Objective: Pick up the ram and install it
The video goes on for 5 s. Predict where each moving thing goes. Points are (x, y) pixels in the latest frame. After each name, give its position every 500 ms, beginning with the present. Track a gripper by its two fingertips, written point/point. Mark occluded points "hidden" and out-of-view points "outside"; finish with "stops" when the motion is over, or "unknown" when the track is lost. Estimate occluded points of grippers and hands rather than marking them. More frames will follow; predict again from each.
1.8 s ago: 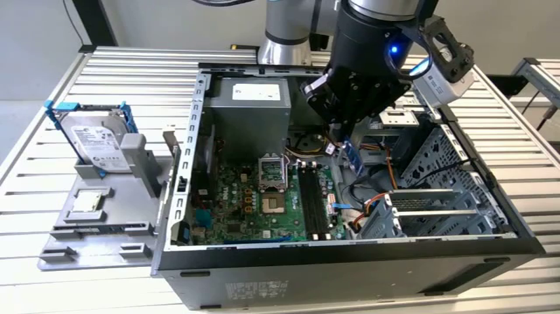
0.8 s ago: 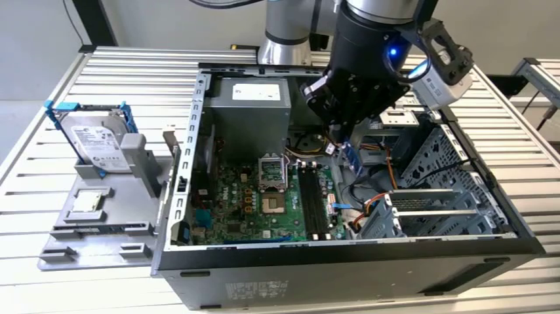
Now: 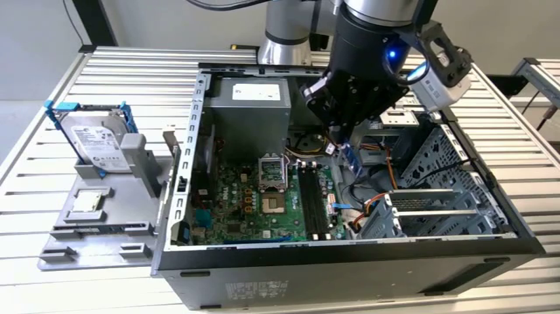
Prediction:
blue RAM stick: (346, 152) (346, 152) (346, 152) (346, 152) (344, 155) (342, 158) (340, 161) (338, 165) (337, 169) (335, 172) (333, 176)
gripper: (341, 139)/(341, 139) (341, 140)/(341, 140) (341, 140)/(341, 140) (341, 140)/(341, 140) (340, 143)/(340, 143) (338, 147)/(338, 147) (336, 150)/(336, 150) (335, 155)/(335, 155) (333, 158)/(333, 158) (332, 161)/(332, 161) (331, 164)/(331, 164)

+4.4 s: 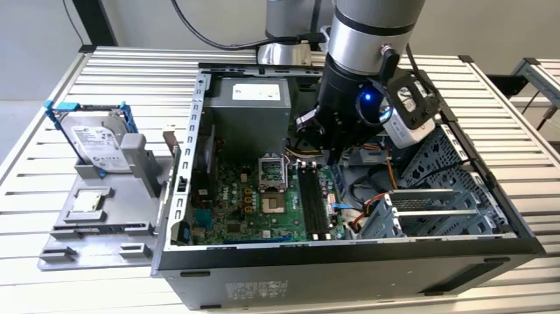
blue RAM stick: (335, 172) (333, 175) (332, 178) (330, 182) (328, 185) (327, 187) (326, 191) (325, 194) stops
gripper: (332, 160)/(332, 160) (331, 164)/(331, 164) (330, 168)/(330, 168) (328, 173)/(328, 173) (327, 176)/(327, 176) (326, 180)/(326, 180) (326, 185)/(326, 185) (325, 189)/(325, 189) stops

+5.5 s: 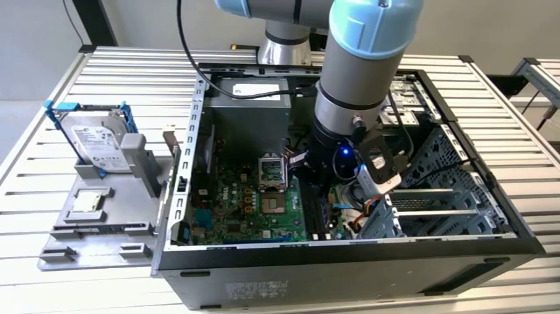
gripper: (323, 193)/(323, 193) (324, 194)/(324, 194) (324, 194)/(324, 194) (323, 196)/(323, 196) (323, 196)/(323, 196) (348, 191)/(300, 193) (350, 188)/(301, 190) (353, 181)/(303, 182) (353, 180)/(303, 182) (327, 185)/(327, 185) (327, 185)/(327, 185)

